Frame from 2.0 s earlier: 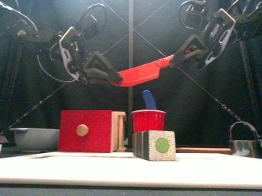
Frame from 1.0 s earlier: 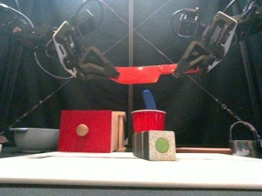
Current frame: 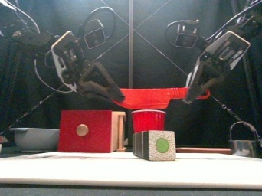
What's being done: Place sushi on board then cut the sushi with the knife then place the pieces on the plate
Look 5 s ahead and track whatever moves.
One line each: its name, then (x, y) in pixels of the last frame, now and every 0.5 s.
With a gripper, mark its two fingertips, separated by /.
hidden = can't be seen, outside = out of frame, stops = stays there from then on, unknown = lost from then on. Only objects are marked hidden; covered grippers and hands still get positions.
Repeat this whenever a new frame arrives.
red plastic knife: (154, 97) (156, 107) (158, 117) (157, 115) (158, 120) (158, 129) (158, 139) (160, 115) (163, 113) (163, 117) (163, 115)
left gripper: (124, 99)/(121, 101) (126, 110)/(122, 112) (127, 122)/(124, 124) (125, 119)/(122, 120) (124, 121)/(121, 123) (122, 131)/(119, 133) (120, 142)/(117, 143) (126, 116)/(122, 118) (128, 115)/(124, 117) (127, 119)/(123, 122) (127, 115)/(123, 117)
right gripper: (187, 101)/(185, 101) (189, 109)/(187, 109) (192, 117)/(189, 117) (191, 119)/(188, 119) (192, 127)/(189, 126) (193, 137)/(190, 136) (194, 147)/(190, 145) (198, 124)/(194, 123) (203, 120)/(198, 119) (204, 126)/(199, 124) (204, 126)/(199, 124)

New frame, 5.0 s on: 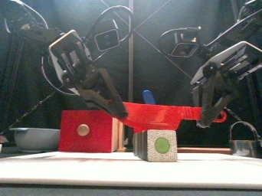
red plastic knife: (163, 115) (163, 118) (166, 125) (169, 133) (170, 105) (174, 113) (175, 115) (174, 123) (174, 138) (174, 107) (163, 88)
left gripper: (127, 115)/(123, 117) (127, 118)/(123, 120) (128, 126)/(124, 128) (129, 135)/(125, 136) (133, 107)/(128, 110) (133, 114)/(129, 116) (134, 114)/(130, 116) (132, 124)/(127, 126) (129, 143)/(124, 144) (132, 108)/(127, 111) (138, 84)/(132, 87)
right gripper: (204, 126)/(199, 124) (204, 128)/(199, 127) (208, 136)/(202, 134) (212, 143)/(206, 142) (213, 114)/(208, 113) (221, 123)/(214, 122) (223, 128)/(216, 127) (224, 135)/(217, 133) (226, 148)/(219, 146) (222, 117)/(215, 116) (208, 100)/(203, 99)

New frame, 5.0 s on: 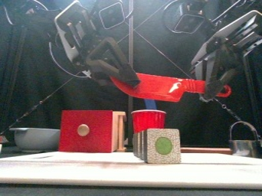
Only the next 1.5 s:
red plastic knife: (163, 87) (180, 90) (196, 93) (213, 96)
left gripper: (139, 83)/(132, 86) (138, 79)/(133, 84) (137, 74)/(134, 83) (136, 70)/(136, 81)
right gripper: (208, 99)/(202, 99) (217, 94)/(214, 96) (226, 89)/(226, 93) (235, 84)/(237, 90)

